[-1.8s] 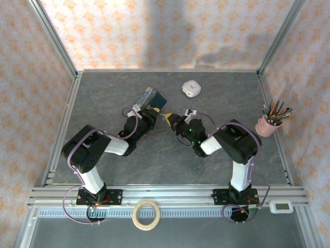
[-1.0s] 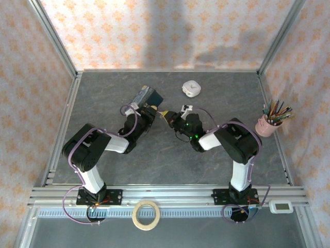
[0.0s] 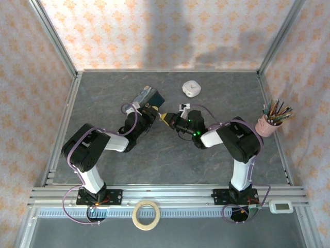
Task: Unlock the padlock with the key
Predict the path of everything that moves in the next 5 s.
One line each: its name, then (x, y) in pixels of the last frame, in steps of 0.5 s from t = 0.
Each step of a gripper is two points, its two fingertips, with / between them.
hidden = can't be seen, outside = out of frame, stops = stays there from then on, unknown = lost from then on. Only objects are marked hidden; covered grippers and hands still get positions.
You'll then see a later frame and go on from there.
blue Starry Night tin box: (148, 101) (150, 101) (152, 104) (153, 107) (147, 110) stops
small black padlock: (154, 110) (155, 110) (158, 112) (160, 116) (158, 123) (157, 124) hidden hidden hidden (157, 124) (157, 124)
silver keys on a ring: (160, 116) (163, 117) (164, 117) (167, 118) (172, 124) (172, 125) (172, 122) (173, 120) (173, 119) (178, 115) (178, 122)
robot's left gripper: (157, 109)/(157, 109) (158, 110)/(158, 109) (163, 116)/(163, 115) (160, 117)/(161, 116) (158, 122)/(161, 120) (162, 122)/(165, 117) (169, 122)/(171, 118) (171, 120)/(173, 117) (172, 118)/(172, 118) (177, 113)/(177, 113) (174, 120)/(175, 120)
robot's right gripper: (162, 116)/(162, 116) (164, 116)/(164, 116) (168, 113)/(168, 113) (169, 114)/(169, 114) (175, 121)/(175, 121) (174, 122)/(174, 122) (175, 118)/(175, 118) (175, 117)/(175, 117) (177, 115)/(178, 117) (181, 116)/(183, 116) (181, 120)/(182, 120)

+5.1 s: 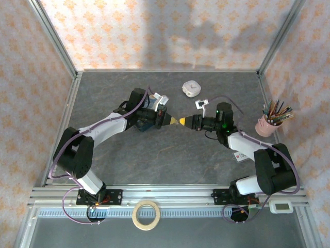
blue Starry Night tin box: (147, 110) (147, 110) (147, 110) (147, 110) (147, 110) (147, 110) (147, 110) (147, 110) (147, 109) (147, 107) (154, 104)
small black padlock: (157, 124) (157, 124) (157, 124) (157, 124) (157, 124) (157, 124) (157, 124) hidden hidden (158, 114) (161, 113)
silver keys on a ring: (177, 123) (176, 123) (175, 122) (176, 122) (176, 122) (176, 121) (183, 118) (192, 114) (193, 114) (189, 117) (181, 120)
robot's left gripper: (175, 120)/(175, 120) (174, 121)/(174, 121) (174, 120)/(174, 120) (174, 120)/(174, 120) (175, 120)/(175, 120) (175, 119)/(175, 119) (153, 121)/(159, 118) (152, 129)/(159, 125) (157, 124)/(162, 120) (158, 120)/(158, 120) (164, 112)/(164, 112)
robot's right gripper: (180, 121)/(181, 120) (177, 122)/(177, 122) (176, 121)/(177, 121) (177, 121)/(178, 120) (175, 121)/(176, 120) (176, 120)/(176, 120) (185, 116)/(185, 116) (195, 111)/(195, 111) (197, 114)/(197, 114) (193, 116)/(193, 116) (182, 122)/(182, 122)

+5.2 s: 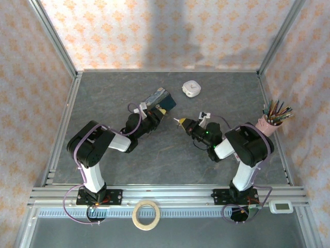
silver keys on a ring: (178, 121) (175, 117) (174, 116) (173, 118) (173, 118) stops
robot's right gripper: (181, 120)/(181, 120) (178, 117)/(178, 117) (176, 116)/(176, 116) (175, 117)/(175, 117) (175, 117)/(175, 117) (174, 116)/(174, 116) stops

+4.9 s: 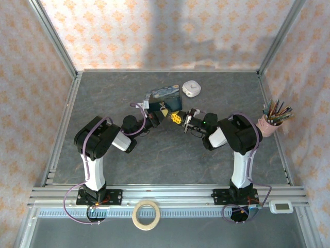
blue Starry Night tin box: (164, 99) (161, 106) (161, 109) (161, 109) (160, 109) (160, 109) (160, 109) (159, 106) stops
small black padlock: (165, 112) (164, 117) (164, 122) (166, 126) (167, 127) hidden hidden (156, 123) (156, 123) (155, 123) hidden
silver keys on a ring: (171, 116) (169, 122) (168, 127) (169, 130) hidden hidden hidden hidden hidden hidden hidden
robot's left gripper: (167, 111)/(167, 111) (165, 116)/(165, 116) (165, 122)/(165, 122) (159, 121)/(164, 120) (142, 114)/(146, 111) (138, 112)/(141, 108) (134, 118)/(137, 114) (133, 119)/(136, 115) (132, 119)/(134, 115) (131, 118)/(132, 114) (129, 115)/(131, 111)
robot's right gripper: (172, 115)/(172, 115) (173, 114)/(173, 119) (179, 121)/(182, 125) (180, 117)/(187, 119) (164, 120)/(172, 118) (164, 127)/(175, 126) (164, 127)/(174, 127) (169, 126)/(172, 126) (165, 124)/(173, 123) (153, 119)/(162, 117) (153, 121)/(161, 118)

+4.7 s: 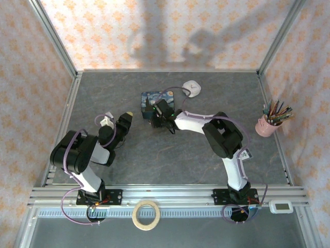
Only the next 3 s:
small black padlock: (155, 122) hidden hidden hidden (187, 125) stops
robot's left gripper: (130, 117)/(131, 113) (126, 114)/(128, 110) (122, 115)/(126, 110) (97, 111)/(108, 101) (83, 117)/(98, 107) (86, 120)/(103, 112) (89, 118)/(106, 113)
robot's right gripper: (154, 121)/(162, 119) (154, 121)/(162, 118) (172, 127)/(178, 125) (186, 119)/(195, 120) (220, 107)/(231, 110) (227, 113)/(244, 119) (228, 112)/(245, 118)

